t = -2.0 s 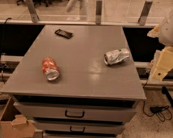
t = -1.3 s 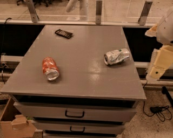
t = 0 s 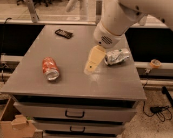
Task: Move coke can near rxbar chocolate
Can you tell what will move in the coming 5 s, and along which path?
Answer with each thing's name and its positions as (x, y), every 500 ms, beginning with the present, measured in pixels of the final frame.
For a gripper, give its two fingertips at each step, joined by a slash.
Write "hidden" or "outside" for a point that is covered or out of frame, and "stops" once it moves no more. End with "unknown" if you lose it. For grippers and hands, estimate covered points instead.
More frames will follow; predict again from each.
red coke can: (51, 69) (51, 69) (51, 69) (51, 69) (51, 69) (53, 66) (61, 59) (62, 59) (59, 55) (53, 47) (48, 39)
robot gripper: (87, 73)/(96, 36) (66, 71)/(81, 39) (47, 72)/(71, 44) (38, 72)/(67, 52) (33, 72)/(61, 58) (44, 67)/(58, 59) (53, 57)/(64, 50) (53, 57)/(64, 51) (51, 52)/(61, 46) (48, 41)/(55, 37) (45, 25)/(49, 23)

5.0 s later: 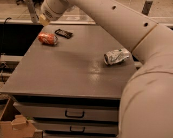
red coke can: (48, 39) (39, 39) (32, 38) (41, 38) (39, 38) (36, 38) (42, 39) (36, 38) stops
robot gripper: (45, 25)/(49, 23) (44, 25)/(48, 22) (46, 24)/(50, 22) (40, 29)/(57, 18) (44, 30)/(64, 15) (51, 29)/(69, 13) (58, 27)/(73, 10) (50, 31)/(63, 12) (41, 36)/(55, 17) (36, 41)/(49, 21) (35, 43)/(47, 23)

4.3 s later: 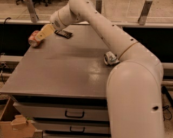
red coke can: (35, 39) (35, 38) (35, 38) (37, 38) (37, 38) (37, 37) (42, 31) (52, 24) (66, 25) (69, 29) (72, 33)
robot gripper: (36, 40)/(49, 20) (35, 42)/(48, 22) (35, 45)/(46, 25) (34, 48)/(44, 27) (29, 48)/(40, 29) (29, 43)/(37, 30) (34, 35)/(41, 25) (44, 28)/(51, 18) (59, 29)/(65, 19) (61, 33)/(67, 23) (64, 37)/(70, 27)

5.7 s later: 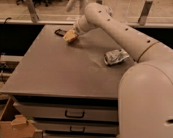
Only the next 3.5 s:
red coke can: (72, 35) (75, 37) (78, 39) stops
robot gripper: (64, 39)/(70, 29) (61, 40)/(70, 26) (59, 41)/(72, 23) (61, 37)/(74, 19) (67, 26)/(78, 9) (73, 17)/(82, 2) (80, 13)/(88, 0) outside

